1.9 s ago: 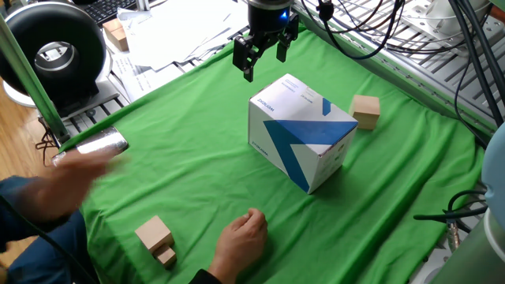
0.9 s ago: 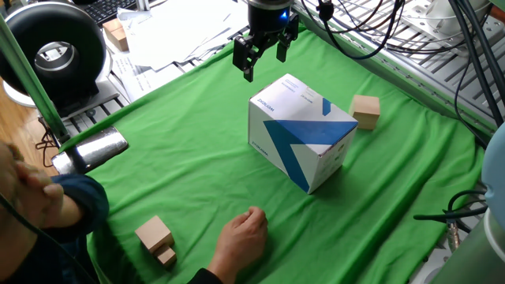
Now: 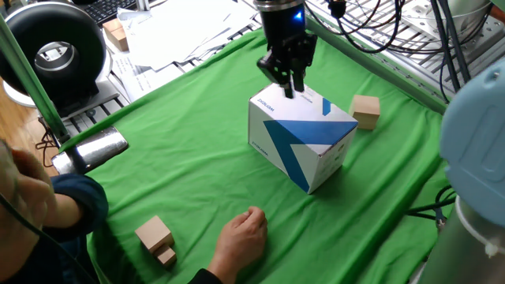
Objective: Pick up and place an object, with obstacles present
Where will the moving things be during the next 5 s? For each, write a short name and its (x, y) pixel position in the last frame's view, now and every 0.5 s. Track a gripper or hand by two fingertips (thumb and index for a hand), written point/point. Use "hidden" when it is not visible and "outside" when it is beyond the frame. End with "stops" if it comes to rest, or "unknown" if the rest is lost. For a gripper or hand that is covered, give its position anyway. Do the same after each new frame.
hand on the left: (25, 185)/(11, 153) (28, 181)/(11, 152) (30, 176)/(6, 146) (33, 174)/(10, 146) (31, 177)/(11, 149) (33, 178)/(11, 142) (37, 175)/(19, 145) (36, 172)/(17, 140) (36, 170)/(16, 137) (38, 172)/(19, 139) (38, 174)/(19, 146)
gripper: (296, 94)/(296, 93) (301, 95)/(302, 94) (298, 92)/(298, 92) (300, 84)/(300, 84) (302, 79)/(303, 79) (296, 73)/(296, 73) (289, 70)/(290, 69) (294, 65)/(294, 64) (298, 65)/(298, 64) (323, 62)/(324, 62) (343, 76)/(343, 76)

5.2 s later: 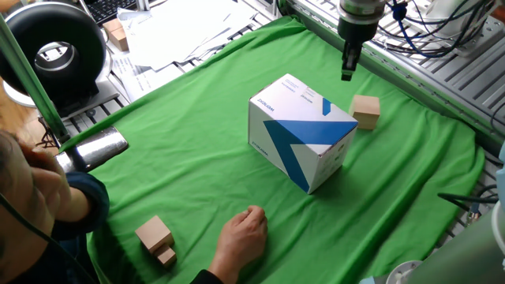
hand on the left: (38, 175)/(19, 148) (38, 175)/(21, 148) (39, 174)/(24, 147) (42, 174)/(26, 146) (42, 174)/(27, 146) (50, 187)/(44, 166) (67, 217)/(83, 207) outside outside outside outside
gripper: (346, 79)/(346, 79) (353, 79)/(353, 79) (354, 79)/(354, 78) (352, 82)/(353, 77) (360, 88)/(359, 76) (364, 98)/(362, 82) (366, 107)/(364, 90) (366, 109)/(363, 89) (365, 111)/(362, 89) (366, 114)/(362, 92) (367, 115)/(364, 99)

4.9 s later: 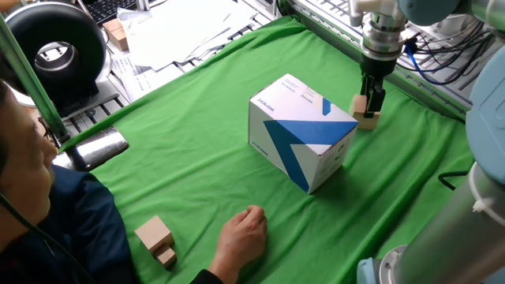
wooden cube: (365, 112) (361, 110) (357, 100) (353, 89) (332, 81) (333, 80) (339, 71) (346, 62) (327, 70) (311, 77) (312, 75)
wooden cube: (155, 235) (155, 235) (155, 235) (155, 235) (202, 195) (235, 202) (270, 122) (305, 43) hidden (239, 77) (193, 203)
hand on the right: (248, 211)/(252, 207) (247, 211)/(252, 207) (190, 226)/(203, 208) (133, 241)/(155, 209) (186, 196)/(197, 182) (220, 206)/(240, 194) (254, 123)/(273, 111) (289, 41)/(306, 28) (263, 38)/(282, 23) (223, 73)/(237, 59) (181, 211)/(200, 192)
gripper: (367, 116)/(364, 97) (362, 108)/(362, 107) (359, 100)/(359, 99) (355, 88)/(355, 87) (335, 80)/(335, 79) (334, 79)/(334, 78) (346, 64)/(347, 63) (345, 59)/(345, 58) (334, 62)/(334, 62) (316, 72)/(316, 71) (312, 72)/(312, 72)

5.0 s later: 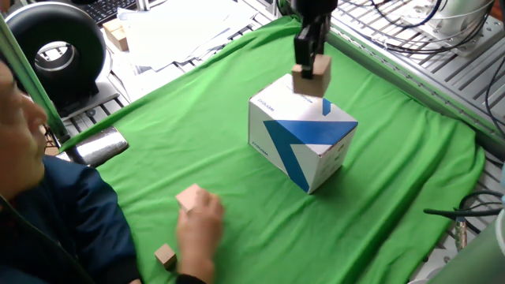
wooden cube: (312, 75) (322, 62) (312, 70) (275, 88) (241, 108) (230, 122) (240, 113) (228, 123) (216, 133) (208, 142) (213, 144)
wooden cube: (193, 203) (197, 204) (197, 204) (160, 229) (152, 234) stops
hand on the right: (181, 211)/(200, 192) (249, 221)/(260, 225) (211, 216)/(249, 197) (152, 240)/(173, 207) (222, 210)/(234, 216) (232, 216)/(244, 217) (236, 215)/(249, 218) (239, 214)/(251, 217) stops
gripper: (313, 72)/(313, 71) (324, 57)/(324, 57) (314, 64)/(314, 64) (283, 79)/(284, 79) (243, 104)/(244, 103) (231, 118)/(232, 117) (241, 109)/(242, 108) (230, 115)/(230, 115) (211, 132)/(211, 132) (209, 138)/(209, 138) (212, 142)/(214, 139)

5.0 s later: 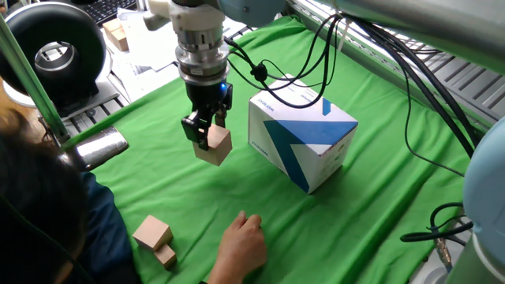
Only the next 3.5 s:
wooden cube: (213, 144) (216, 146) (215, 144) (217, 147) (225, 167) (227, 171) stops
gripper: (212, 142)/(214, 139) (213, 147)/(221, 136) (212, 146)/(221, 131) (209, 146)/(221, 129) (208, 146)/(220, 128) (223, 119)/(224, 118) (255, 77)/(256, 77) (268, 73)/(269, 72)

